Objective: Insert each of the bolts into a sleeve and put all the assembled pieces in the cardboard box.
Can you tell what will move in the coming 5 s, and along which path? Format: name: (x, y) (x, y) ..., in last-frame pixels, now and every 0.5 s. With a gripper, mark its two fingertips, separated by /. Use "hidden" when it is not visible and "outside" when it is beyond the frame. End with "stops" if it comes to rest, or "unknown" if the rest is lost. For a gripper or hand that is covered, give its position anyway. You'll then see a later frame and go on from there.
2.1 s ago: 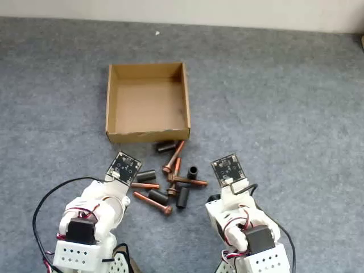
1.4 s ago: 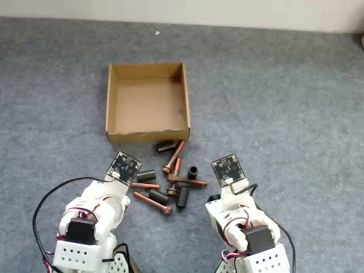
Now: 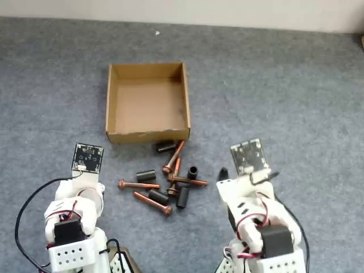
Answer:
copper bolt: (175, 177) (175, 177) (175, 177) hidden (174, 176) (174, 176) (174, 176) (174, 175) (175, 172) (177, 169) (177, 168)
left gripper: (90, 192)/(95, 192) (90, 192)/(95, 192) (90, 192)/(95, 192) (90, 192)/(95, 192) (86, 188)/(96, 191) (90, 166)/(110, 185) (132, 174)/(141, 200) (152, 187)/(153, 209) (156, 192)/(156, 209) (153, 193)/(153, 204) (153, 194)/(153, 201)
right gripper: (224, 168)/(242, 168) (195, 181)/(212, 180) (178, 194)/(195, 193) (176, 196)/(188, 197) (189, 180)/(201, 180) (227, 176)/(238, 179) (257, 175)/(266, 182) (272, 176)/(279, 185) stops

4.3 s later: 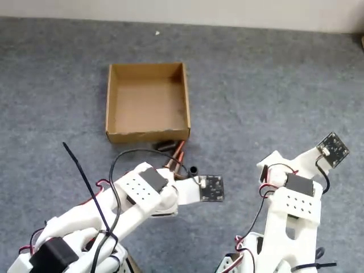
black sleeve: hidden hidden hidden hidden hidden (189, 147) (155, 155) (154, 155) (154, 158) (154, 157) (157, 155)
copper bolt: hidden hidden hidden hidden hidden (126, 124) (129, 118) (141, 123) (141, 130) (143, 132) (152, 137)
left gripper: (156, 192)/(156, 206) (149, 195)/(150, 202) (159, 193)/(159, 200) (145, 183)/(148, 188) (121, 150)/(129, 154) (120, 121)/(134, 120) (122, 115)/(137, 114) (135, 120)/(150, 119) (134, 127)/(150, 126) (137, 130)/(152, 129) (136, 135)/(152, 135)
right gripper: (272, 176)/(279, 185) (271, 176)/(278, 184) (271, 176)/(278, 184) (261, 173)/(270, 181) (224, 163)/(236, 164) (181, 151)/(195, 146) (148, 159)/(161, 149) (146, 159)/(158, 148) (147, 161)/(158, 150) (147, 161)/(158, 149) (151, 158)/(163, 147)

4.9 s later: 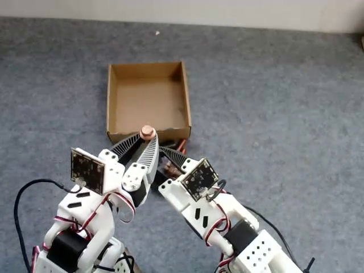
black sleeve: (154, 155) (169, 153) (183, 150) (183, 148) (161, 100) (173, 96) hidden hidden (181, 113) stops
copper bolt: (148, 136) (166, 140) (183, 145) (182, 145) (161, 98) (173, 95) hidden (181, 113) stops
left gripper: (142, 134)/(156, 133) (113, 142)/(135, 140) (85, 150)/(114, 148) (87, 182)/(96, 183) (90, 184)/(97, 184) stops
right gripper: (148, 159)/(160, 147) (161, 154)/(175, 146) (175, 150)/(190, 145) (176, 151)/(190, 145) (155, 105)/(168, 101) (168, 101)/(180, 97) (168, 102)/(184, 98) (181, 111)/(196, 107) (182, 152)/(196, 145) (192, 162)/(208, 158) (190, 159)/(206, 157)

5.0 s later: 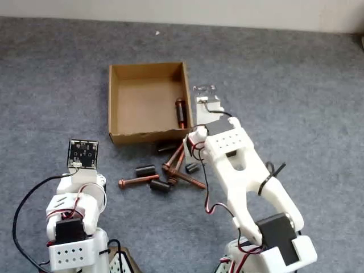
left gripper: (90, 184)/(97, 185) (90, 184)/(97, 185) (90, 184)/(97, 185) (90, 184)/(97, 185) (88, 181)/(98, 183) (84, 173)/(106, 183) (117, 175)/(137, 180) (150, 177)/(168, 177) (171, 178)/(188, 174) (175, 177)/(187, 174) (176, 176)/(184, 174)
right gripper: (190, 159)/(206, 157) (184, 160)/(201, 163) (185, 162)/(200, 166) (187, 165)/(200, 168) (208, 154)/(220, 158) (235, 142)/(245, 149) (249, 142)/(258, 150) (263, 142)/(271, 150) (272, 142)/(279, 151) stops

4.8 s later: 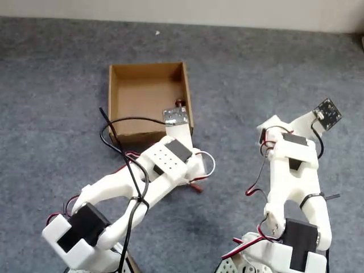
black sleeve: hidden hidden hidden hidden hidden hidden (210, 139) (182, 150) (165, 147) (158, 144) (153, 150)
copper bolt: (185, 178) (180, 179) (175, 181) (169, 181) (160, 173) (151, 166) (140, 153) (127, 130) (123, 118) (130, 119) (135, 123)
left gripper: (177, 177)/(185, 175) (173, 174)/(181, 172) (168, 172)/(176, 170) (163, 169)/(171, 167) (155, 163)/(163, 162) (147, 157)/(154, 157) (136, 147)/(145, 147) (121, 129)/(134, 128) (116, 116)/(132, 113) (124, 115)/(142, 111) (129, 119)/(147, 116)
right gripper: (272, 142)/(279, 151) (272, 142)/(279, 151) (272, 142)/(279, 151) (268, 141)/(276, 150) (247, 138)/(258, 143) (227, 134)/(240, 137) (203, 141)/(217, 140) (175, 156)/(189, 149) (158, 153)/(172, 144) (150, 150)/(163, 139) (146, 155)/(158, 144)

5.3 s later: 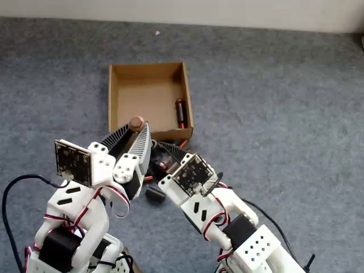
black sleeve: (154, 148) (155, 147) (167, 149) (179, 151) (174, 122) (166, 101) (164, 102) (166, 107) stops
copper bolt: (136, 128) (147, 135) (163, 141) (179, 146) (174, 119) (166, 101) (165, 104) (167, 109) stops
left gripper: (131, 124)/(148, 122) (140, 131)/(156, 130) (113, 132)/(135, 131) (86, 133)/(113, 131) (83, 163)/(96, 161) (81, 175)/(89, 173) (81, 175)/(89, 173) (81, 175)/(88, 173) stops
right gripper: (147, 154)/(159, 142) (147, 152)/(160, 138) (160, 154)/(173, 142) (172, 155)/(186, 147) (167, 125)/(181, 119) (160, 106)/(173, 101) (161, 104)/(177, 98) (165, 144)/(179, 135) (152, 197)/(163, 185) (151, 199)/(160, 189) (153, 189)/(162, 180)

